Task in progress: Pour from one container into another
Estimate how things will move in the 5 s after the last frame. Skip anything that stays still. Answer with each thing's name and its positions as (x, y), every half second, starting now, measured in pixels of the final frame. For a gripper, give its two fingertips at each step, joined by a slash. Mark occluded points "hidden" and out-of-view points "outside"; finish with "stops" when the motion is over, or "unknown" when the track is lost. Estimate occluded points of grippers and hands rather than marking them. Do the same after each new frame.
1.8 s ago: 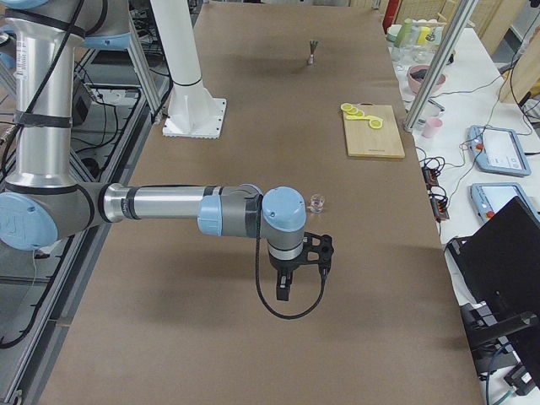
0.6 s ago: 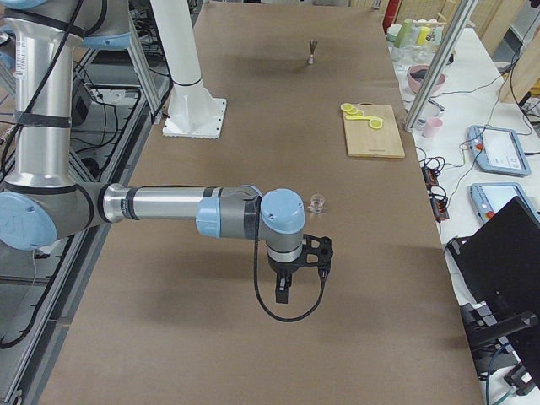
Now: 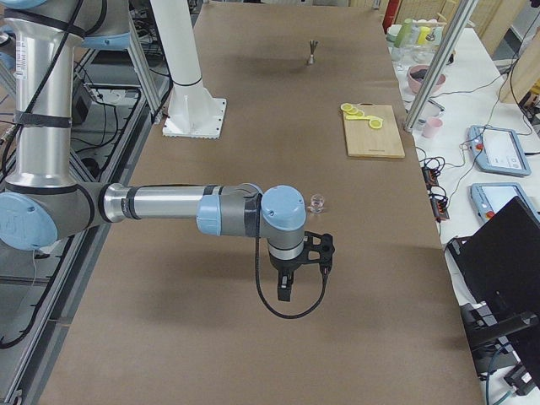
robot's left gripper: outside/(301, 2) outside/(303, 1) outside outside (276, 3)/(281, 9) (270, 10)/(275, 16) (274, 19)/(278, 25) (280, 22)/(283, 28) (284, 29)/(285, 34) (290, 34)/(291, 40) (296, 37)/(296, 46)
robot's right gripper: (290, 263)/(287, 295) (290, 261)/(289, 293) (291, 260)/(290, 292) (292, 256)/(291, 287) (295, 248)/(295, 279) (296, 241)/(297, 270) (292, 241)/(294, 269) (288, 239)/(292, 267) (287, 232)/(294, 258) (287, 222)/(297, 246) (291, 219)/(306, 239)

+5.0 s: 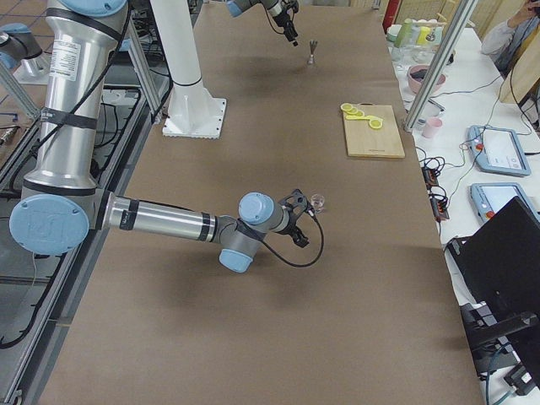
robot's left gripper: (296, 37)/(296, 45) (295, 40)/(295, 49) (293, 40)/(294, 49) (292, 43)/(296, 50) (295, 43)/(298, 52) (298, 44)/(302, 52) (301, 44)/(305, 53) (304, 46)/(308, 56) (304, 48)/(308, 57) stops
robot's right gripper: (291, 219)/(305, 239) (293, 219)/(310, 238) (297, 217)/(314, 236) (304, 209)/(321, 226) (307, 205)/(325, 222) (311, 199)/(329, 214) (308, 194)/(325, 210) (303, 196)/(318, 213) (294, 195)/(310, 213) (293, 199)/(312, 212) (300, 202)/(321, 214)

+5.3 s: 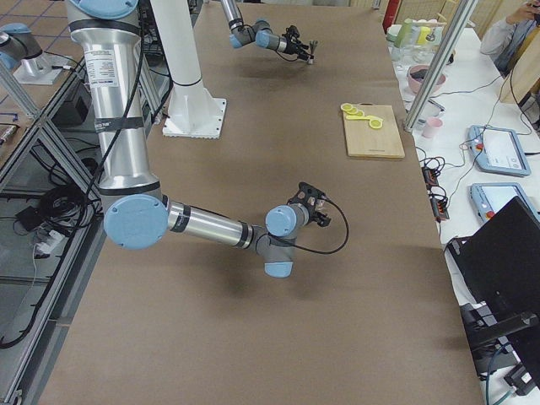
steel jigger: (312, 52) (312, 52) (312, 52) (312, 52) (312, 52) (312, 52) (314, 50) (316, 48) (318, 46) (323, 49) (327, 53)
robot's left gripper: (308, 48)/(312, 57) (309, 48)/(314, 57) (310, 49)/(315, 58) (311, 48)/(316, 57) (311, 50)/(316, 58) (313, 52)/(315, 57) (314, 52)/(316, 56) (316, 52)/(317, 54) (320, 47)/(321, 49) (325, 49)/(325, 52) (331, 54)/(331, 56)

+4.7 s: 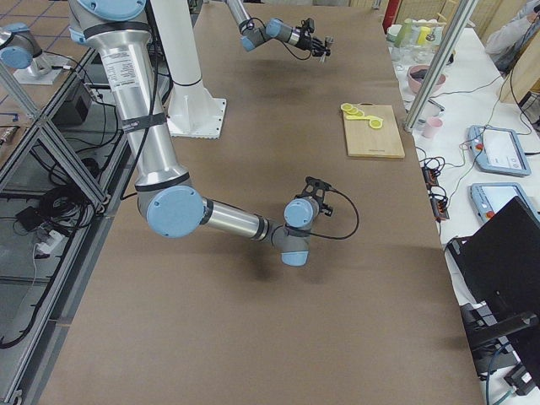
steel jigger: (326, 50) (328, 54) (330, 59) (332, 64) (327, 70) (321, 77) (316, 83) (308, 87) (299, 92) (293, 94) (293, 93)
robot's left gripper: (329, 52)/(329, 54) (333, 55)/(333, 57) (337, 59)/(337, 62) (335, 66)/(335, 69) (332, 72)/(332, 74) (329, 77)/(327, 80) (321, 87)/(318, 89) (303, 97)/(299, 99) (299, 100)/(295, 101) stops
robot's right gripper: (311, 200)/(326, 206) (313, 200)/(325, 205) (314, 200)/(325, 204) (317, 193)/(329, 197) (322, 178)/(334, 182) (323, 161)/(335, 165) (323, 160)/(335, 164) (326, 161)/(338, 165) (325, 163)/(337, 168) (323, 162)/(335, 166) (322, 160)/(334, 165)

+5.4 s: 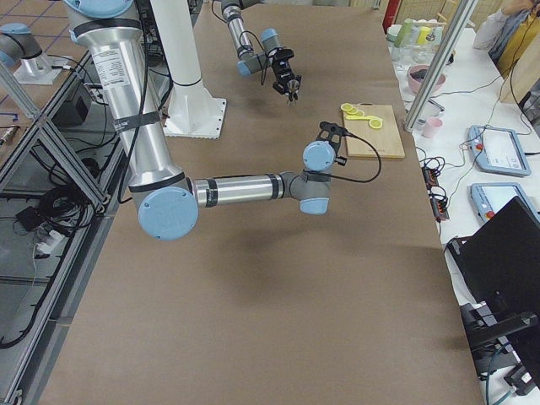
small clear glass cup: hidden hidden (329, 137) (321, 125) (313, 113) (305, 105) (297, 99) (294, 96) stops
robot's right gripper: (322, 153)/(335, 157) (324, 144)/(336, 148) (326, 129)/(338, 133) (320, 116)/(332, 119) (309, 110)/(321, 110) (297, 103)/(309, 102) (289, 99)/(301, 99) (288, 95)/(300, 95) stops

